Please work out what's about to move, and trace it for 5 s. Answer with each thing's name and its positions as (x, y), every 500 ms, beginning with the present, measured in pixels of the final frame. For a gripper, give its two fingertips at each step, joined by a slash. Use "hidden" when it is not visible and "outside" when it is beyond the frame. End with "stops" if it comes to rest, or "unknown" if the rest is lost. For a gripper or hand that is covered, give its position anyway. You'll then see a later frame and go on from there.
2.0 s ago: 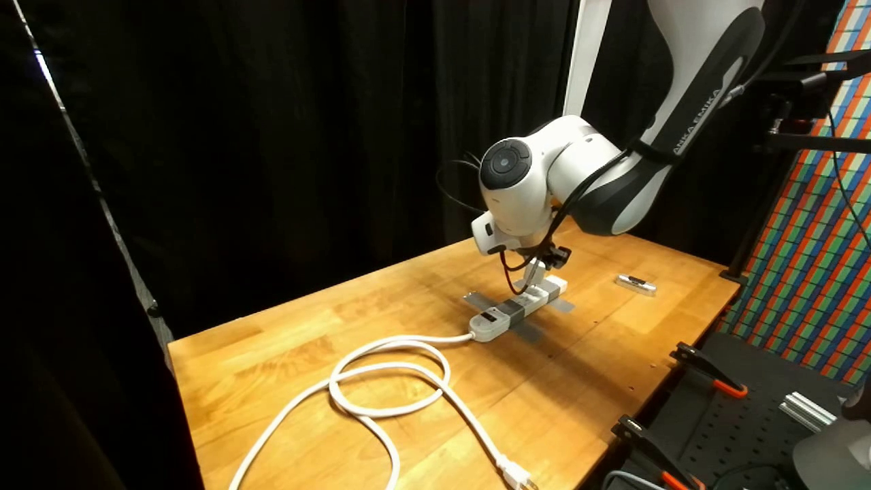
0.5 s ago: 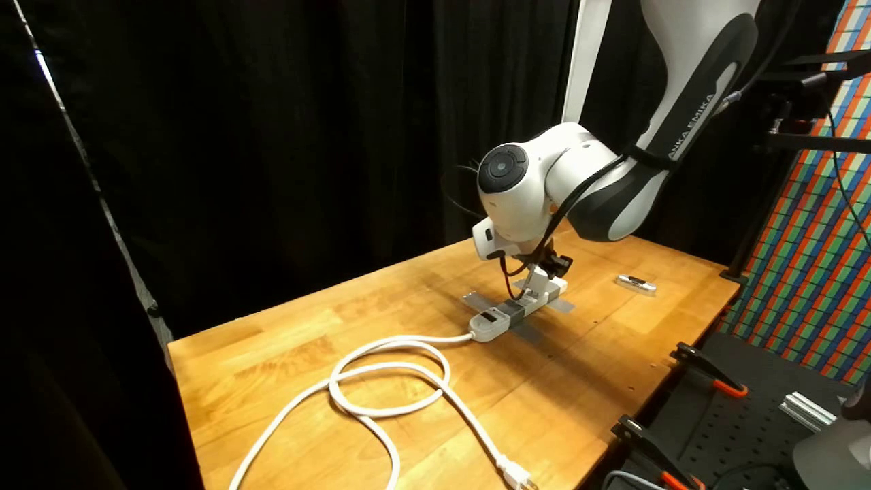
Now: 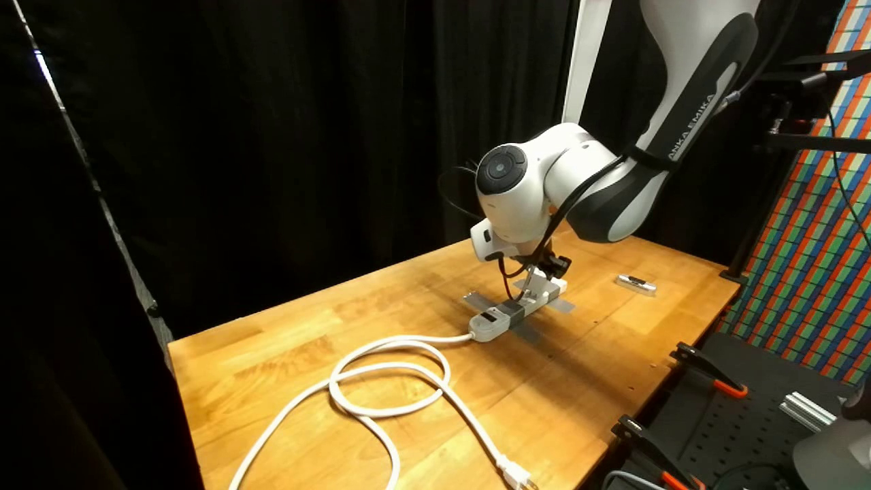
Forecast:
white plug adapter: (538, 282) (538, 282) (538, 282) (530, 278) (522, 275) (520, 273) (530, 275) stops
gripper: (528, 267)/(548, 275) (527, 268)/(546, 276) (527, 268)/(546, 276) (526, 266)/(545, 274) (510, 259)/(528, 268) (514, 256)/(531, 265) (527, 260)/(545, 268) stops

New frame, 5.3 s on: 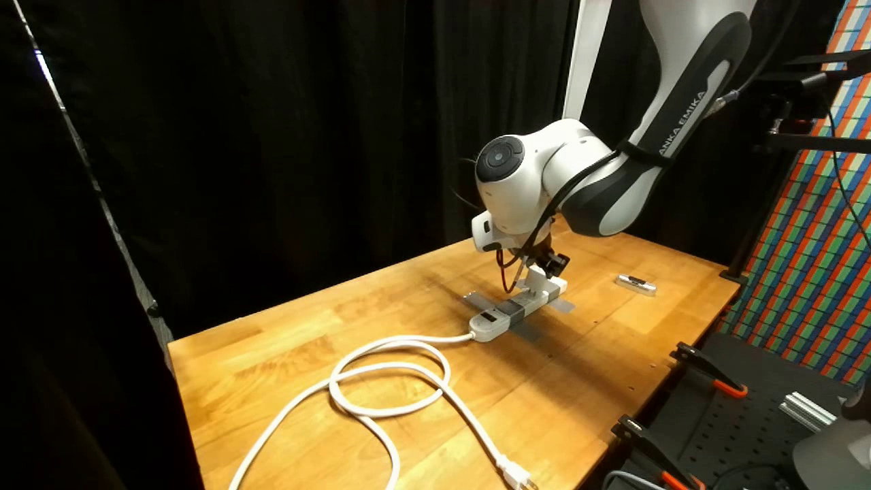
gripper: (530, 265)/(548, 274) (529, 267)/(547, 276) (529, 268)/(547, 276) (528, 268)/(547, 277) (528, 268)/(547, 277) (529, 270)/(548, 278) (524, 282)/(547, 292) (519, 292)/(555, 308) (486, 273)/(520, 295) (498, 245)/(533, 262) (514, 257)/(530, 261)

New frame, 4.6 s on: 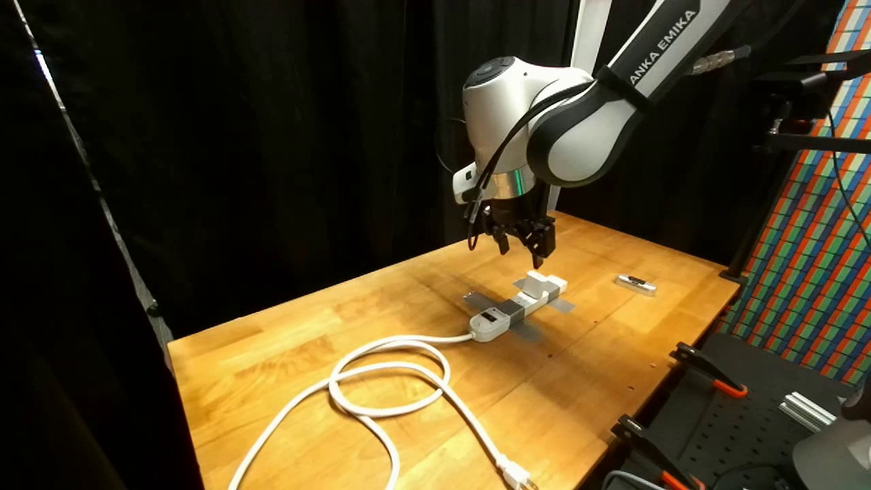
gripper: (505, 251)/(537, 264) (516, 256)/(527, 258) (530, 239)/(531, 240) (544, 251)/(545, 251) (549, 274)/(550, 274) (531, 268)/(531, 269) (527, 277)/(528, 277) (524, 280)/(524, 280) (519, 276)/(520, 276) (530, 263)/(530, 263) (538, 268)/(538, 268)

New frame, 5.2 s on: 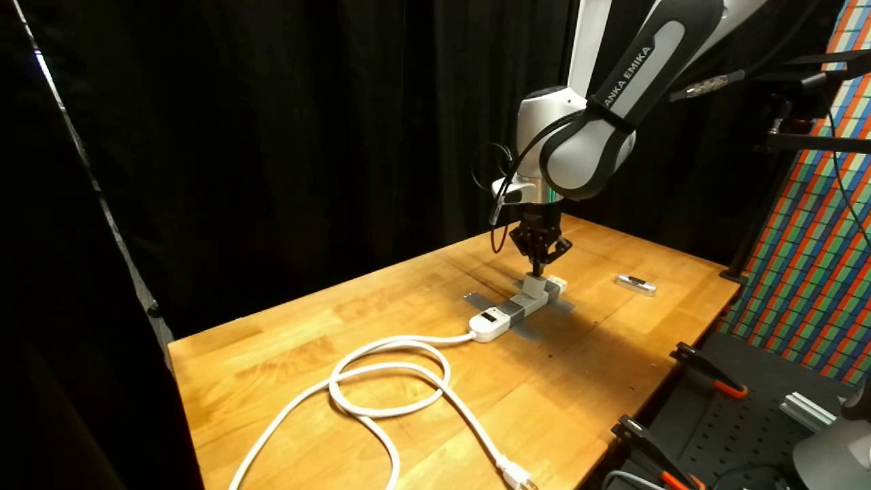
gripper: (537, 274)/(538, 274) (534, 276)/(535, 276) (536, 275)/(537, 275) (537, 275)/(537, 275) (538, 275)/(538, 276) (538, 276)/(538, 276) (538, 276)/(538, 276) (537, 276)/(538, 277) (537, 277)/(538, 277) (530, 279)/(552, 288) (506, 269)/(545, 288)

